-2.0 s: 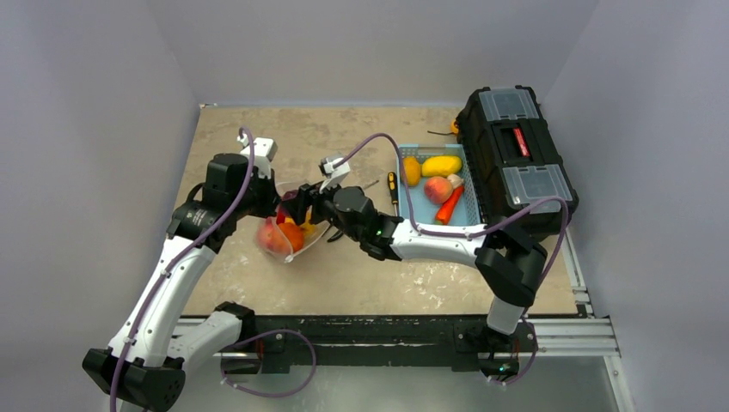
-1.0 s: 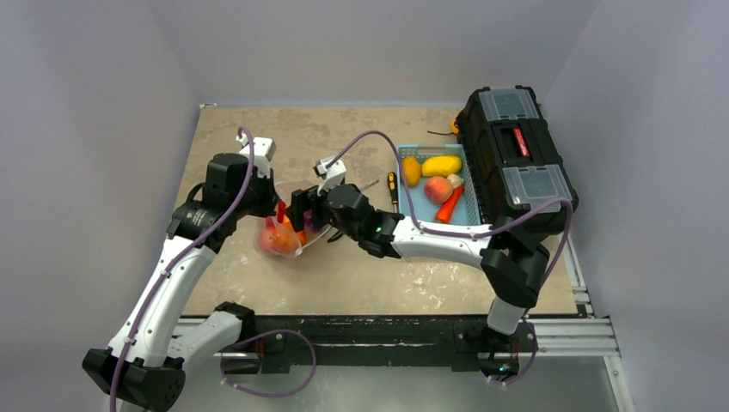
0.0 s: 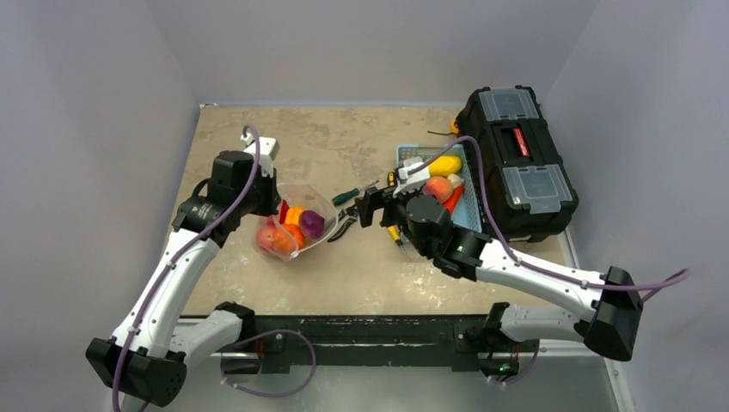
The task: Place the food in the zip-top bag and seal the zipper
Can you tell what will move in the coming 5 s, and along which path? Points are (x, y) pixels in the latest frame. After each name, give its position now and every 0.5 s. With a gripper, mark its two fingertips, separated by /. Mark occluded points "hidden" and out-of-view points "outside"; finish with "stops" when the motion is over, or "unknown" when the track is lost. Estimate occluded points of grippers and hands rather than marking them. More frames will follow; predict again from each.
toy carrot with green leaves: (449, 207) hidden (449, 207) (449, 207) (449, 207) (423, 184) (359, 209) (315, 225) (301, 216) (294, 216) (281, 215)
robot's right gripper: (357, 197)/(390, 187) (399, 191)/(432, 191) (429, 201)/(455, 210) (429, 216)/(453, 224) (438, 212)/(450, 216) (425, 189)/(437, 191) (346, 229)/(352, 223) (320, 243)/(326, 240) (299, 224)/(307, 225) (289, 213)/(304, 214) (296, 208)/(313, 205)

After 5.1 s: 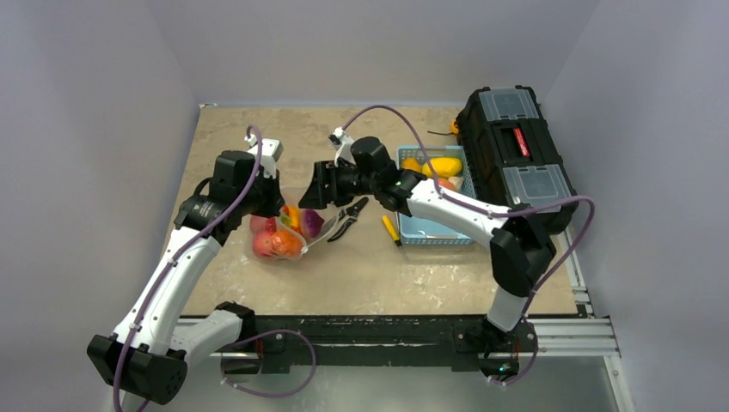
peach: (442, 189) hidden hidden hidden hidden hidden (425, 190) (430, 196) stops
robot's right gripper: (300, 205)/(316, 201) (371, 187)/(393, 186) (412, 183)/(445, 189) (422, 184)/(455, 190) (423, 186)/(455, 192) (409, 184)/(440, 189) (424, 171)/(451, 179) (444, 169)/(462, 174) (443, 180)/(461, 184) (446, 181)/(457, 184) (438, 165)/(451, 168)

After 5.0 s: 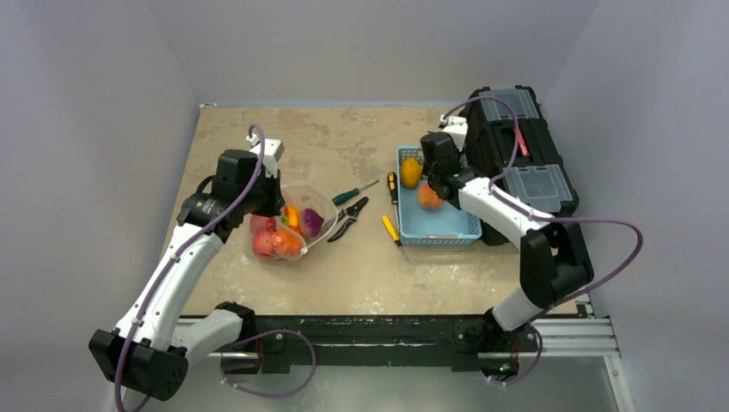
clear zip-top bag: (292, 224) (292, 224) (292, 224) (292, 224) (292, 224) (292, 224) (292, 224) (292, 224) (292, 225) (298, 234) (308, 244)
purple onion: (311, 223) (311, 223) (311, 223) (311, 223) (311, 223) (311, 223) (311, 223) (307, 219) (301, 212) (307, 223) (314, 228)
toy carrot with green leaves: (277, 215) (277, 215) (277, 215) (277, 215) (277, 215) (277, 215) (277, 215) (278, 220) (283, 234) (294, 249) (306, 256)
white garlic bulb: hidden hidden hidden hidden (292, 214) (292, 214) (292, 214) (289, 214) (281, 214) (281, 233) hidden
round orange fruit: (287, 244) (287, 244) (287, 244) (287, 244) (287, 244) (287, 244) (287, 244) (289, 243) (293, 243) (308, 255) (317, 265)
red apple-like fruit: (264, 244) (264, 244) (264, 244) (264, 244) (264, 244) (264, 244) (264, 244) (270, 248) (289, 260) (322, 274) (328, 280)
yellow-orange bell pepper: (292, 217) (292, 219) (292, 221) (292, 222) (292, 222) (292, 222) (292, 222) (292, 222) hidden hidden (306, 244)
robot's left gripper: (283, 202)/(284, 202) (283, 202)/(284, 202) (282, 201)/(283, 202) (282, 201)/(282, 202) (282, 201)/(283, 202) (282, 202)/(282, 202) (282, 202)/(282, 202) (281, 202)/(282, 202) (269, 198)/(279, 199) (219, 210)/(251, 212) (291, 219)/(307, 237)
robot's right gripper: (434, 163)/(447, 165) (332, 191)/(343, 185) (288, 209)/(300, 201) (289, 211)/(310, 199) (302, 250)/(325, 243) (292, 263)/(313, 261) (282, 248)/(303, 247) (294, 240)/(307, 240) (296, 231)/(298, 230) (301, 232)/(302, 229) (325, 251)/(325, 249)

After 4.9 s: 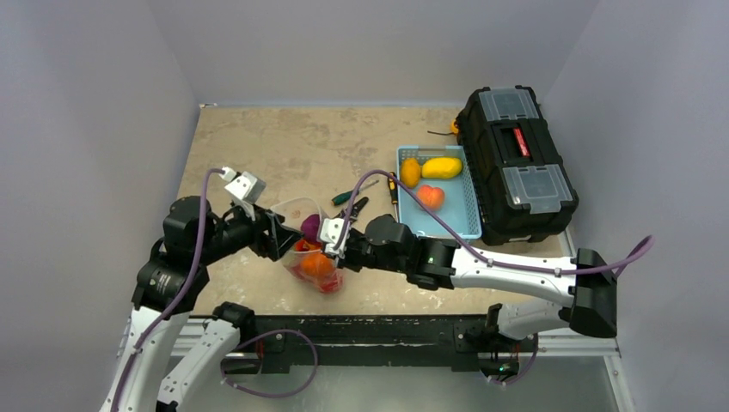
clear zip-top bag: (308, 244) (312, 243) (318, 241) (316, 246) (316, 249) stops
toy carrot with green leaves: (305, 256) (309, 254) (307, 257) (306, 265) (309, 268) (313, 268) (318, 269) stops
round orange fruit: (317, 265) (323, 263) (326, 253) (327, 255) (330, 255) (334, 256) (339, 256) stops
red apple-like fruit: (328, 280) (330, 281) (331, 278) (335, 275) (341, 272) (348, 270) (355, 267) stops
robot's left gripper: (285, 218)/(303, 232) (304, 232)/(316, 260) (313, 235)/(313, 236) (315, 239)/(316, 240) (317, 242)/(318, 243) (312, 233)/(319, 244) (334, 197)/(345, 225) (321, 212)/(336, 235) (246, 253)/(267, 243) (266, 269)/(274, 256) (256, 243)/(257, 242)
robot's right gripper: (322, 250)/(323, 248) (327, 246)/(328, 243) (326, 252)/(332, 234) (333, 258)/(349, 228) (325, 254)/(334, 226) (327, 235)/(327, 234) (331, 236)/(331, 235) (340, 234)/(340, 232) stops

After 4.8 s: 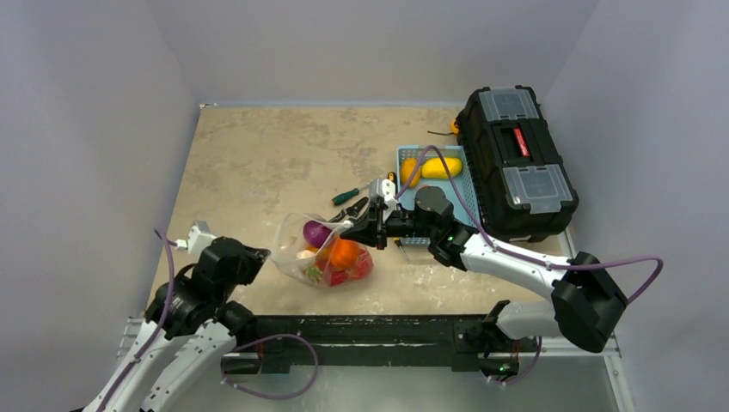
robot's left gripper: (266, 251)/(267, 251) (237, 258)/(251, 238) (285, 258)/(289, 249) (251, 224)/(252, 223) (257, 241)/(258, 240) (257, 242)/(258, 242) (258, 244)/(259, 243) (256, 207)/(288, 218) (333, 201)/(351, 229) (338, 218)/(346, 233) (337, 229)/(338, 230)
robot's right gripper: (340, 235)/(340, 234) (340, 235)/(341, 233) (340, 235)/(341, 234) (340, 235)/(340, 233) (343, 243)/(351, 217) (325, 251)/(325, 224) (309, 245)/(308, 244) (320, 226)/(320, 224) (334, 233)/(334, 231) (337, 227)/(338, 226) (343, 229)/(343, 225)

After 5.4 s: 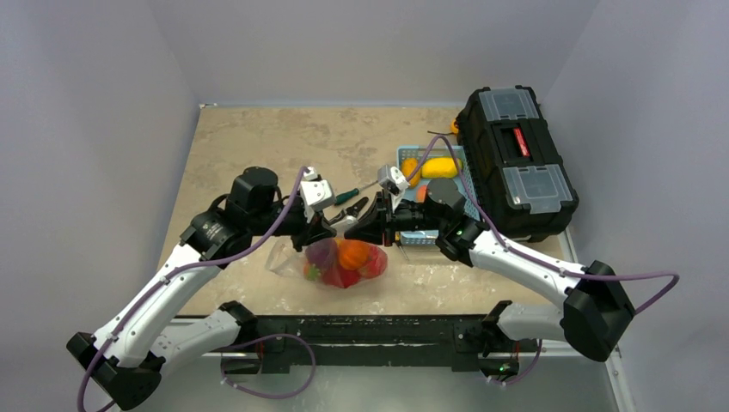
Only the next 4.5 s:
clear zip-top bag: (329, 257) (331, 260) (331, 261) (331, 261) (331, 259) (331, 260) (331, 260) (309, 252) (296, 258) (297, 267)
purple onion: (321, 253) (326, 262) (325, 259) (325, 257) (325, 257) (324, 257) (325, 256) (305, 253) (292, 262) (290, 272)
toy carrot with green leaves: (322, 270) (328, 273) (330, 274) (331, 274) (333, 275) (333, 276) (331, 275) (313, 270) (302, 274) (301, 280)
white garlic bulb: hidden hidden hidden (308, 262) (309, 263) (309, 263) (311, 261) (291, 261) (284, 276) (288, 290)
round orange fruit: (353, 254) (357, 254) (357, 255) (358, 256) (358, 256) (357, 259) (357, 258) (336, 243) (314, 241) (301, 248)
red apple-like fruit: (374, 263) (377, 260) (379, 262) (379, 263) (379, 264) (379, 266) (378, 268) (351, 253) (325, 252) (314, 262)
yellow-orange bell pepper: hidden hidden hidden (335, 248) (333, 246) (334, 248) (336, 249) (308, 243) (285, 260) (279, 280)
robot's left gripper: (336, 231)/(336, 232) (347, 220)/(352, 236) (352, 220)/(354, 227) (354, 225)/(354, 226) (352, 225)/(352, 226) (353, 227)/(354, 228) (347, 218)/(353, 233) (327, 219)/(328, 220) (285, 215)/(285, 215) (276, 222)/(276, 220)
robot's right gripper: (344, 235)/(344, 233) (344, 236)/(344, 235) (346, 236)/(346, 235) (345, 234)/(345, 233) (354, 229)/(354, 228) (351, 245)/(352, 233) (351, 234)/(351, 233) (336, 222)/(345, 209) (314, 255)/(333, 227) (300, 266)/(320, 234)

